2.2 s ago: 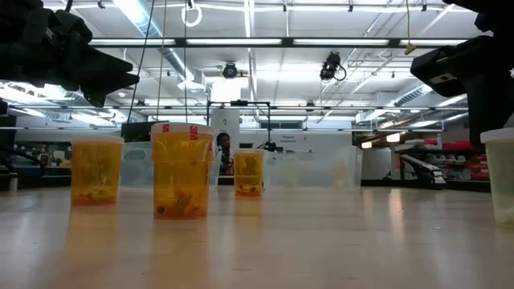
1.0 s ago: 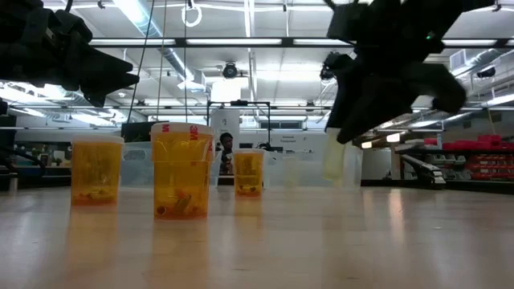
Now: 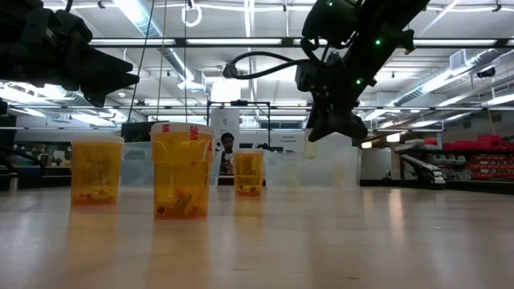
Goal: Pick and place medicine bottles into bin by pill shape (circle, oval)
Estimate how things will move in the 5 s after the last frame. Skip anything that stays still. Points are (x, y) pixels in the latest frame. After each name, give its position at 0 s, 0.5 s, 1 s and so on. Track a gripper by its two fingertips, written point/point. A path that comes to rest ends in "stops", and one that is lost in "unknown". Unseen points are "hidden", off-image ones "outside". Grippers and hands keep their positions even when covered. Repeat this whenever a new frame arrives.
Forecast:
pale yellow pill bottle: (311, 144) (313, 149) (315, 153) (325, 158) (335, 166) (337, 170) stops
robot's right gripper: (311, 140)/(309, 131) (313, 144)/(311, 136) (313, 157)/(312, 152) (318, 146)/(321, 144) (327, 153)/(333, 153) (330, 163)/(336, 163) (328, 163)/(337, 163) (319, 152)/(327, 152) (311, 108)/(317, 110) (331, 29)/(332, 37) (352, 37)/(351, 44)

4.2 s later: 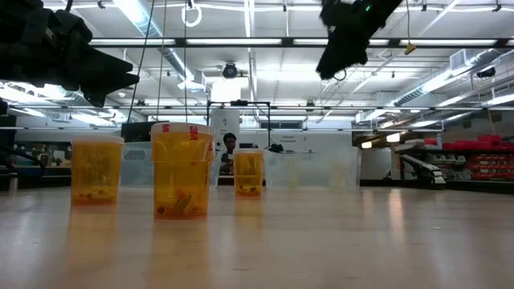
robot's right gripper: (318, 72)/(323, 78) (341, 23)/(341, 31) (356, 48)/(354, 55) (379, 74)/(379, 75) (395, 82)/(395, 82) (398, 76)/(396, 78) stops

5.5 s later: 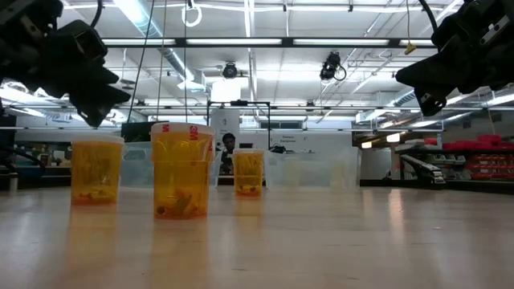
robot's left gripper: (128, 99)/(117, 82) (126, 93)/(113, 77) (114, 100)/(100, 88) (116, 114)/(101, 107) (126, 107)/(109, 98) (131, 113)/(98, 100) (122, 119)/(92, 109) (121, 134)/(82, 126) (114, 164)/(70, 169) (117, 169)/(78, 174) (115, 178)/(81, 185)

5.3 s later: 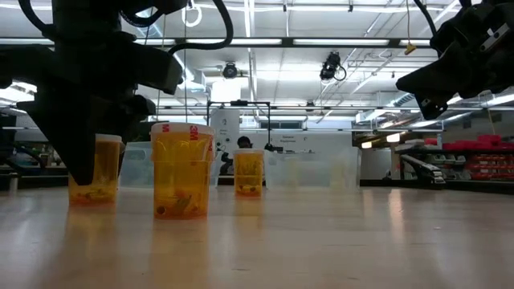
amber pill bottle with white cap: (94, 169) (123, 152) (153, 135) (184, 126) (198, 128) hidden hidden hidden hidden hidden hidden
robot's left gripper: (111, 179)/(87, 183) (101, 162)/(77, 166) (146, 141)/(129, 141) (193, 127)/(184, 126) (203, 125)/(198, 125) (195, 132)/(193, 133) (188, 156)/(187, 157) (184, 163)/(183, 164) (183, 162)/(182, 164) (186, 142)/(184, 144) (209, 137)/(205, 130)

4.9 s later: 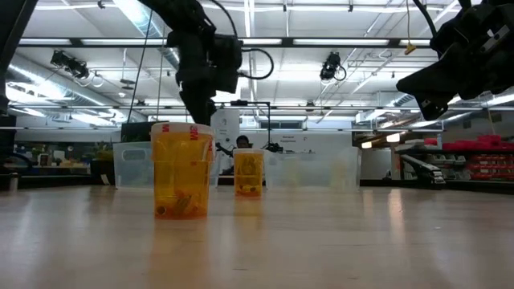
amber pill bottle with white cap: (248, 173) (248, 173) (248, 173) (248, 173) (248, 173) (248, 173) (249, 173) (248, 172) (245, 166) (244, 135) (222, 128)
robot's left gripper: (206, 138)/(203, 131) (231, 130)/(222, 123) (260, 128)/(247, 125) (265, 141)/(245, 141) (265, 154)/(237, 161) (262, 155)/(237, 161) (258, 157)/(236, 161) (256, 157)/(239, 161) (250, 156)/(236, 160) (248, 122)/(238, 125) (220, 119)/(214, 120)
robot's right gripper: (399, 86)/(397, 88) (399, 86)/(397, 88) (400, 89)/(398, 91) (401, 95)/(399, 97) stops

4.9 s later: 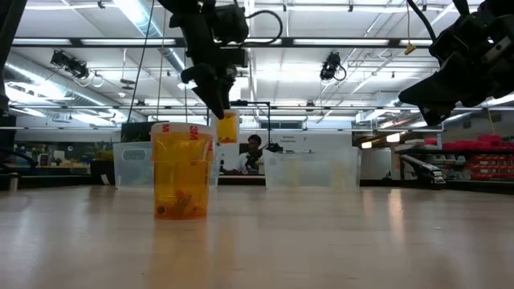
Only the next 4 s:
amber pill bottle with white cap: (227, 127) (202, 132) hidden hidden hidden hidden hidden hidden hidden
robot's left gripper: (227, 117)/(221, 118) (204, 124)/(198, 124) (197, 140)/(191, 141) (193, 156)/(187, 158) (198, 156)/(192, 158) (198, 154)/(191, 158) (197, 150)/(188, 156) (192, 142)/(183, 147) (199, 125)/(191, 122)

